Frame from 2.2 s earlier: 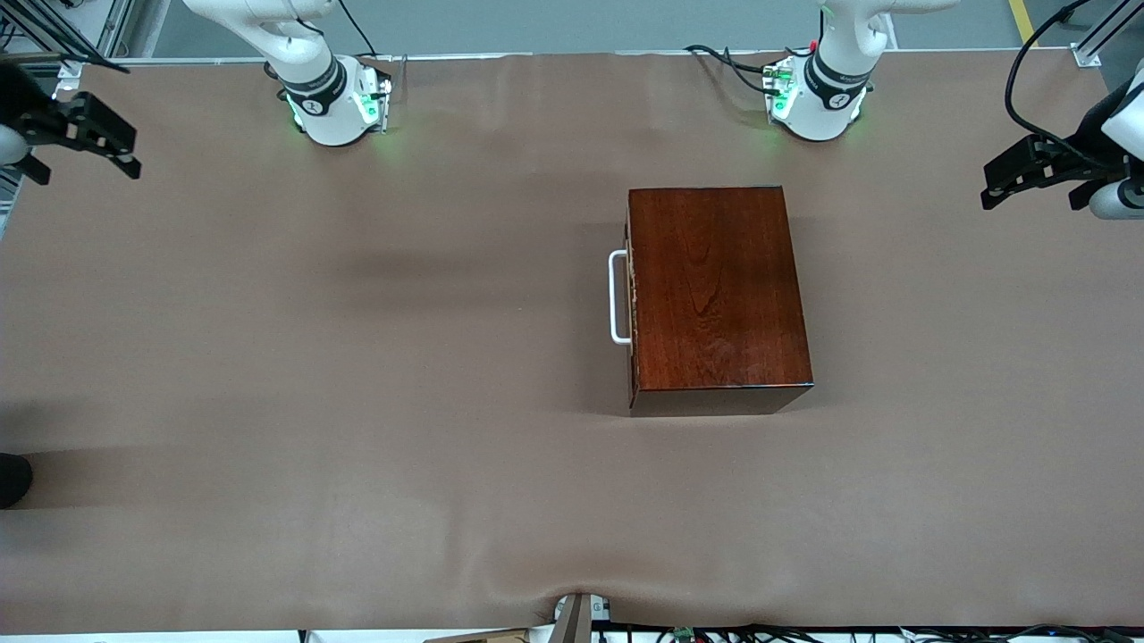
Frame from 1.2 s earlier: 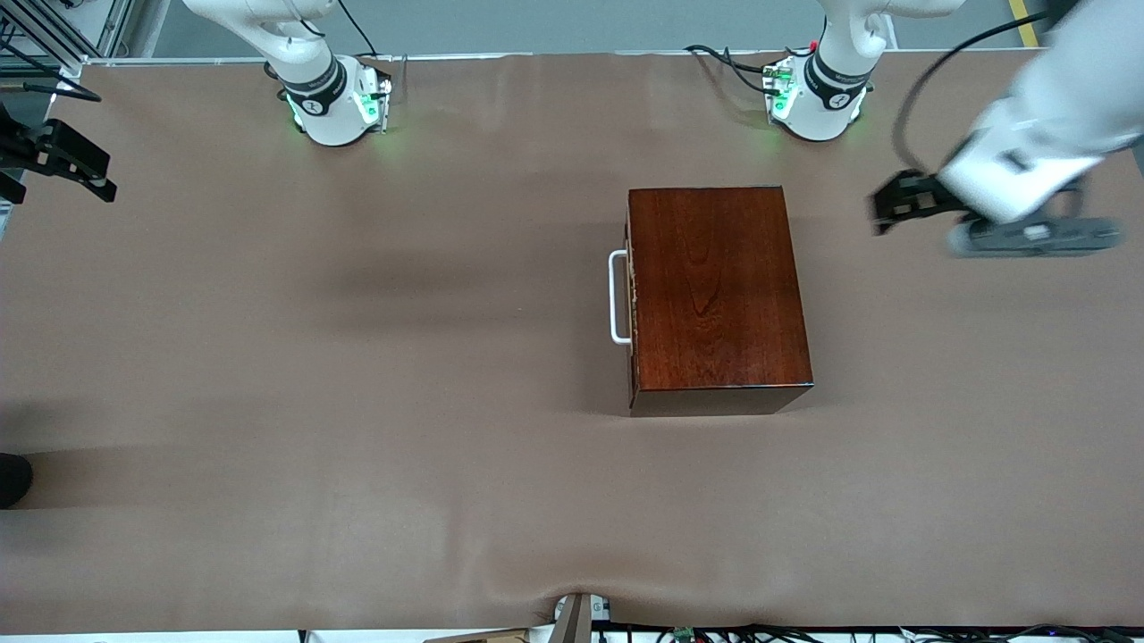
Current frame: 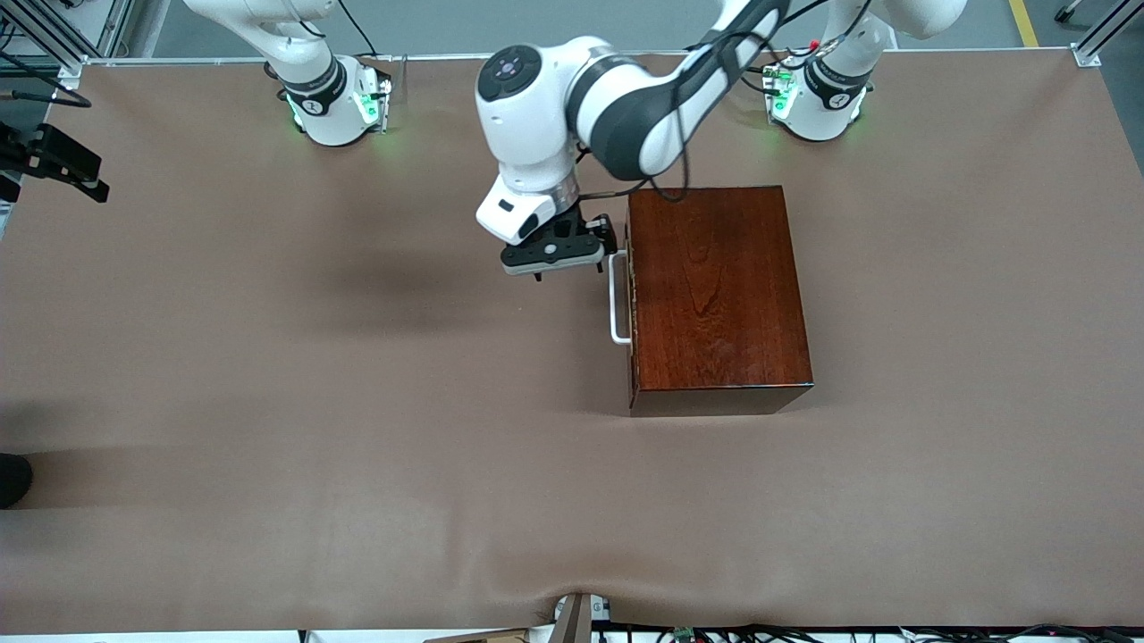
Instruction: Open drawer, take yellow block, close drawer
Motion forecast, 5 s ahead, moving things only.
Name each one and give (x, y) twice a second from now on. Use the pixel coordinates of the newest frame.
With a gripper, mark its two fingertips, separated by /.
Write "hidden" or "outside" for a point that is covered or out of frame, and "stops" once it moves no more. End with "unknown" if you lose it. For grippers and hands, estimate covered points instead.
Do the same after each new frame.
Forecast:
wooden drawer with white handle: (703, 296) (703, 296) (703, 296) (703, 296) (703, 296) (691, 297) (676, 298) (655, 300) (633, 301) (619, 302) (610, 303)
yellow block: hidden hidden hidden hidden hidden hidden (636, 288) (617, 289) (596, 290) (580, 292) (569, 293)
robot's left gripper: (541, 277)/(597, 269) (542, 298)/(593, 285) (566, 306)/(613, 287) (574, 311)/(622, 295) (573, 313)/(620, 299) (557, 313)/(604, 300) (540, 317)/(588, 303) (526, 319)/(574, 307) (503, 319)/(553, 308) (481, 317)/(531, 309) (464, 312)/(515, 306)

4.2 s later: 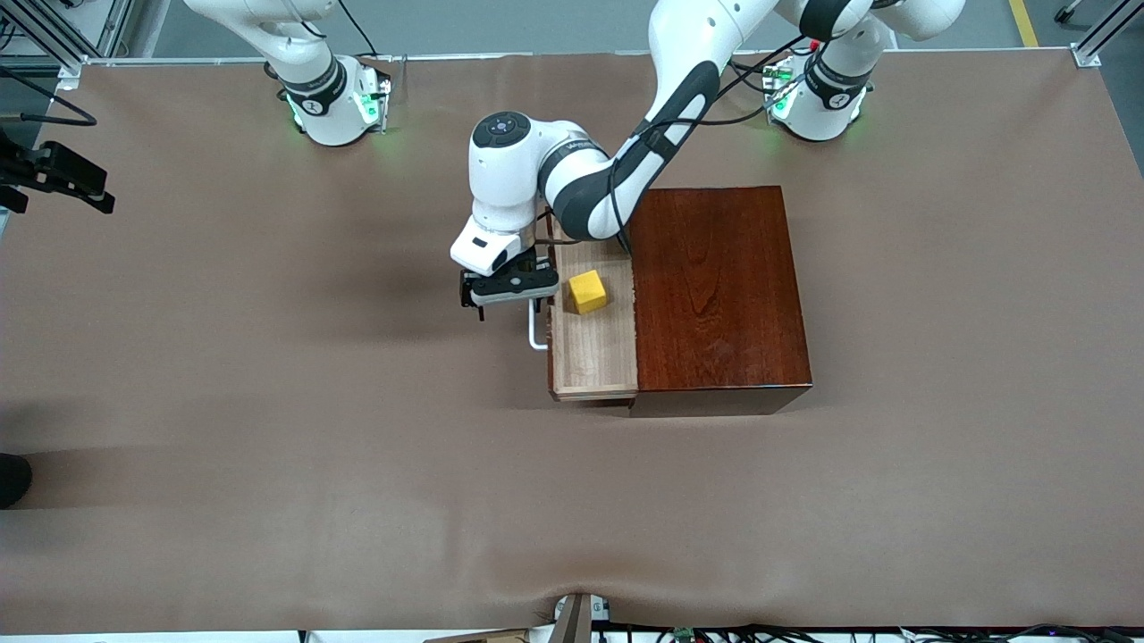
wooden drawer with white handle: (624, 302) (615, 303) (605, 303) stops
yellow block: (586, 291) (575, 293) (564, 294) stops
robot's left gripper: (483, 317)/(534, 309) (477, 317)/(527, 310) (459, 313)/(510, 307) (458, 320)/(511, 314) (486, 324)/(544, 311) (629, 395)/(684, 367) (802, 432)/(853, 395) (962, 377)/(1027, 350) (1025, 267)/(1108, 257) (981, 186)/(1067, 188) (982, 199)/(1064, 202)
robot's right gripper: (28, 206)/(109, 206) (25, 206)/(106, 207) (25, 207)/(106, 208) (31, 213)/(110, 214) (39, 226)/(118, 226) (58, 248)/(133, 248) (120, 253)/(185, 266) (217, 254)/(270, 283) (338, 270)/(376, 314) (452, 279)/(475, 329) (524, 276)/(544, 325)

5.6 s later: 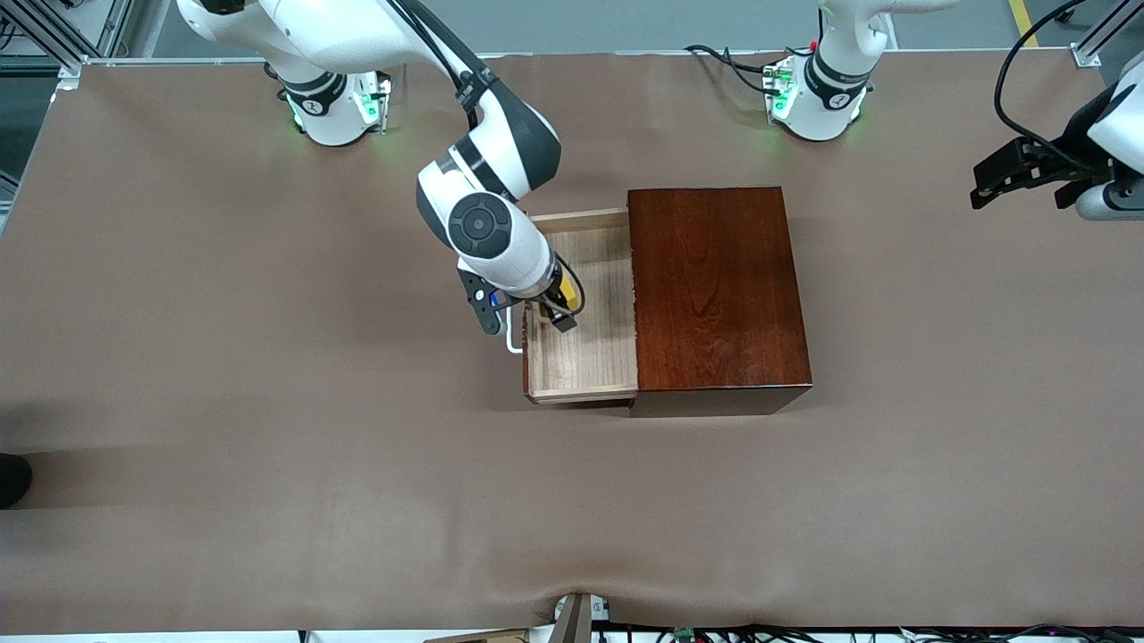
yellow block: (558, 295) (558, 295) (570, 297) (497, 316) (425, 335) (355, 348) (299, 347) (268, 345) (256, 345) (263, 341) (263, 338)
robot's left gripper: (976, 203)/(1054, 202) (969, 225)/(1047, 224) (971, 232)/(1049, 231) (977, 242)/(1054, 240) (974, 244)/(1051, 242) (971, 245)/(1047, 244) (961, 248)/(1036, 247) stops
robot's right gripper: (545, 271)/(567, 316) (551, 278)/(568, 312) (566, 284)/(580, 310) (508, 294)/(523, 325) (399, 332)/(423, 356) (339, 344)/(368, 356) (272, 345)/(303, 352) (246, 340)/(275, 343) (236, 340)/(264, 342) (242, 336)/(270, 337) (233, 327)/(280, 330)

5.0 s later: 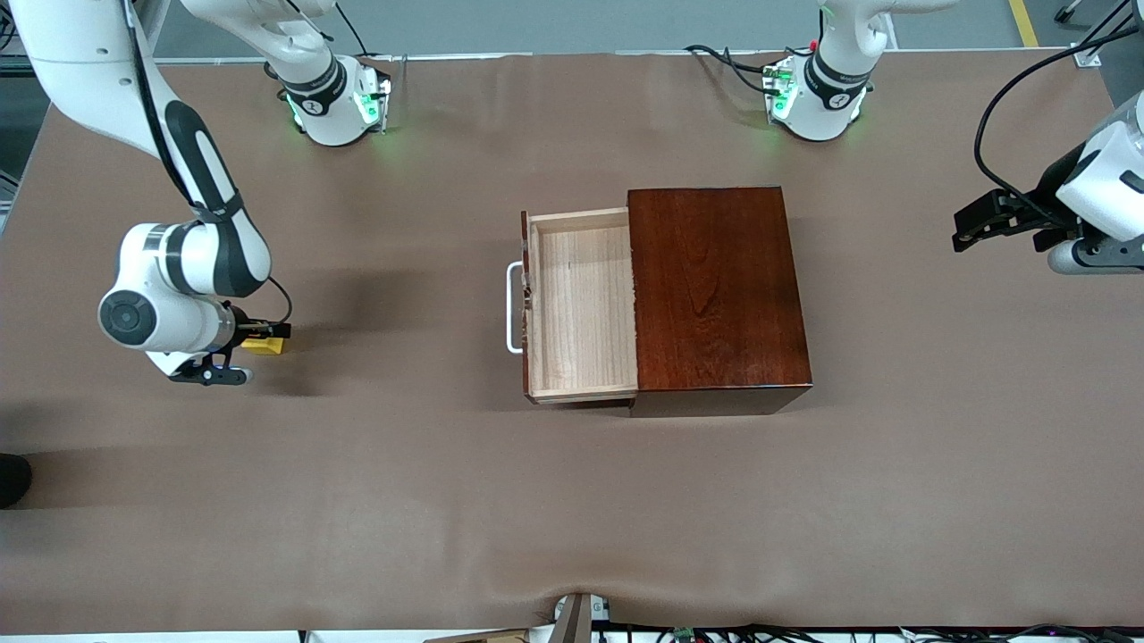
robot's left gripper: (958, 246)/(1033, 245) (958, 245)/(1033, 245) (958, 245)/(1033, 244) (958, 245)/(1033, 244) (950, 244)/(1025, 244) (835, 236)/(907, 235) (685, 273)/(748, 258) (557, 277)/(603, 243) (512, 295)/(532, 248) (513, 327)/(511, 279) (503, 335)/(501, 289)
robot's right gripper: (233, 327)/(280, 330) (177, 342)/(236, 344) (99, 328)/(172, 328) (35, 215)/(119, 216) (38, 203)/(114, 207) (14, 201)/(95, 205) stops

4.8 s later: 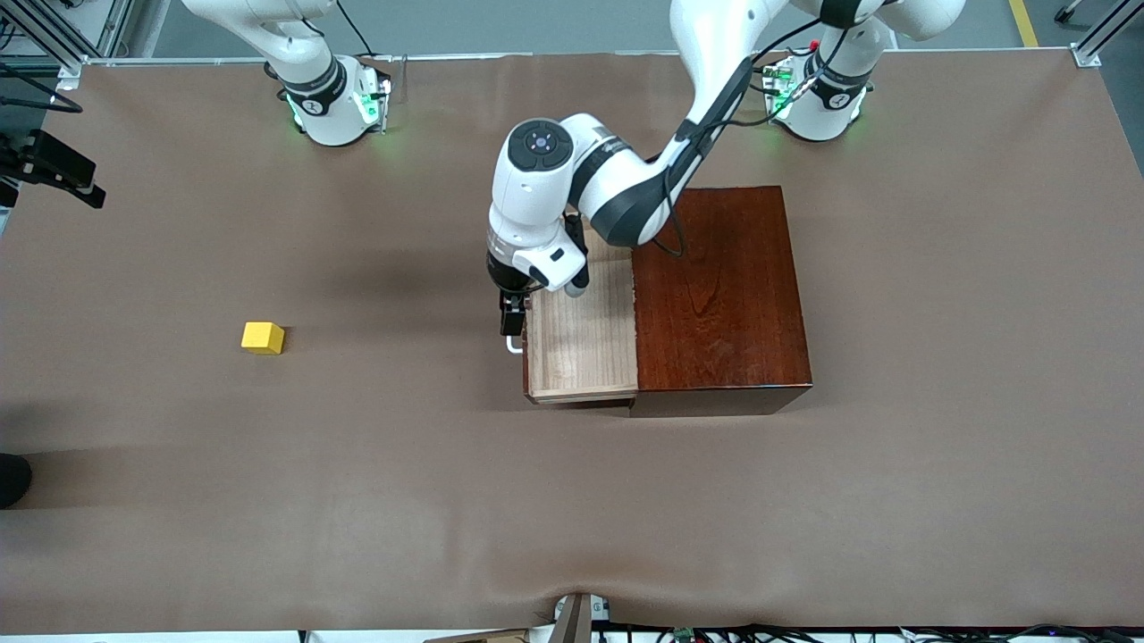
wooden drawer with white handle: (601, 304) (601, 304) (601, 304) (623, 302) (642, 300) (667, 299) (703, 296) stops
robot's left gripper: (505, 332)/(503, 285) (501, 333)/(500, 288) (515, 325)/(515, 280) (535, 323)/(532, 277) (562, 323)/(556, 277) (581, 322)/(574, 275) (629, 323)/(617, 276) (626, 322)/(615, 274) (603, 307)/(594, 258) (704, 342)/(690, 281) (929, 413)/(918, 343)

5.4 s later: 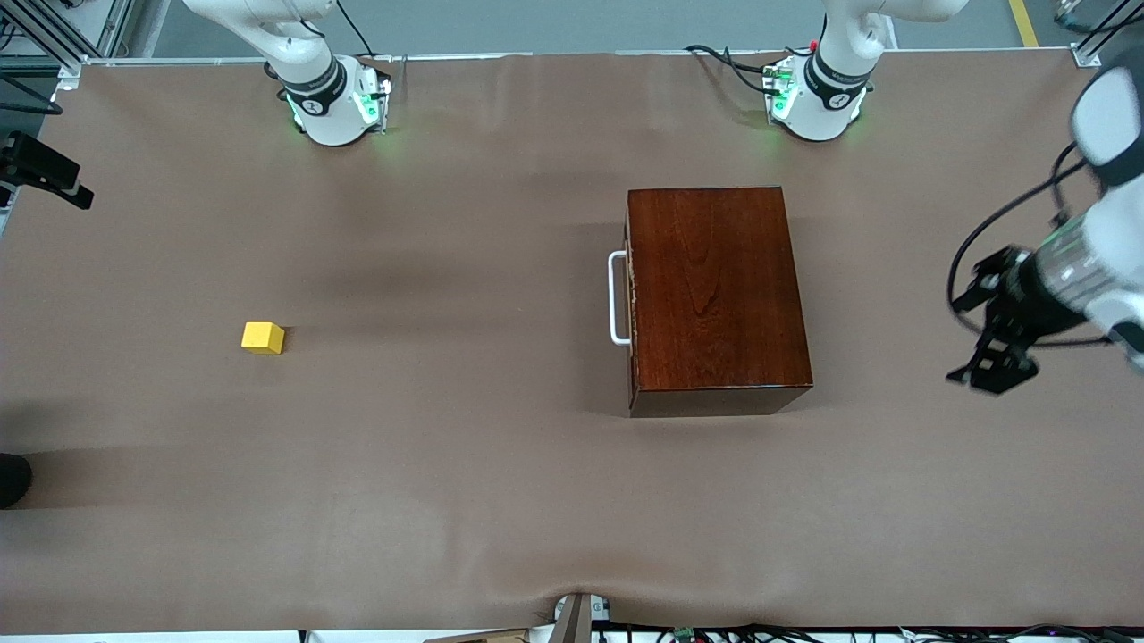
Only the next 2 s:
robot's left gripper: (954, 381)/(955, 314) (958, 280)/(987, 231) (961, 264)/(1017, 238) (954, 220)/(1027, 212) (965, 211)/(1043, 213)

